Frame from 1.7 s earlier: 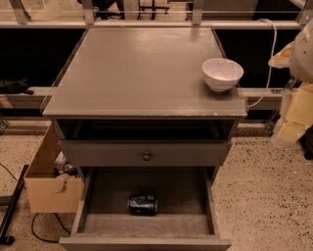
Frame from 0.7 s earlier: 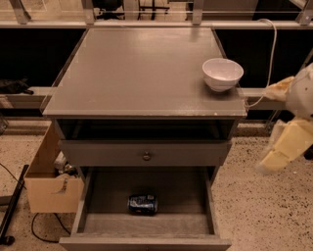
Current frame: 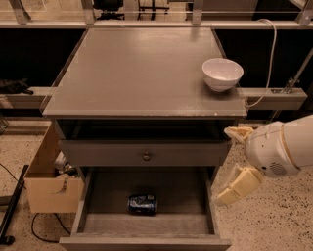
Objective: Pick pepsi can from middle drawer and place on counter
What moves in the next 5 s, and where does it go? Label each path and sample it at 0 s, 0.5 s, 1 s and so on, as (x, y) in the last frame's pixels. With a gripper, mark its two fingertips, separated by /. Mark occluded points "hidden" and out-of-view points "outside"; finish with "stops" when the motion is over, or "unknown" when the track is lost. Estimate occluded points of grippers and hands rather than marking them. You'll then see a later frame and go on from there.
robot gripper: (225, 130)/(216, 202) (215, 140)/(200, 208) (205, 157)/(186, 219) (197, 173)/(177, 228) (188, 174)/(170, 224) (182, 176)/(165, 224) (171, 180)/(157, 224) (162, 184)/(150, 224) (160, 184)/(149, 224) stops

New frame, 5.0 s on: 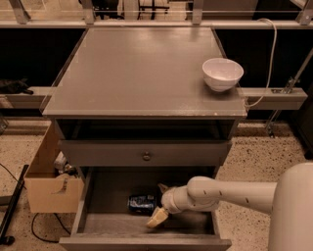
blue Pepsi can: (143, 204) (143, 204) (143, 204) (142, 203) (142, 203) (145, 203) (149, 202) (156, 198) (162, 190) (164, 184) (164, 183)
robot gripper: (159, 185)/(147, 225) (155, 191)/(146, 217) (153, 194)/(146, 213) (153, 195)/(146, 212) (153, 195)/(146, 212) (156, 194)/(149, 212) (159, 194)/(153, 212) (167, 188)/(161, 208) (172, 179)/(167, 202) (176, 172)/(171, 196) (176, 170)/(171, 195)

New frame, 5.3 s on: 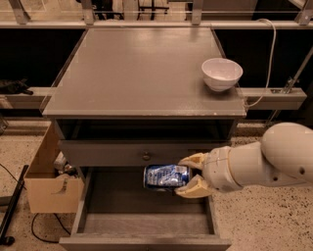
blue Pepsi can: (167, 177) (170, 149) (165, 95) (166, 90) (159, 82) (150, 71) (143, 68) (144, 72) (142, 75) (145, 83) (145, 86)
robot gripper: (179, 163)/(176, 192) (184, 133)/(180, 165) (183, 78)/(176, 111) (185, 73)/(176, 107) (177, 64)/(169, 97) (167, 53)/(160, 84) (159, 51)/(153, 79) (159, 57)/(153, 82) (157, 62)/(151, 84) (159, 70)/(153, 91) (159, 73)/(153, 93)

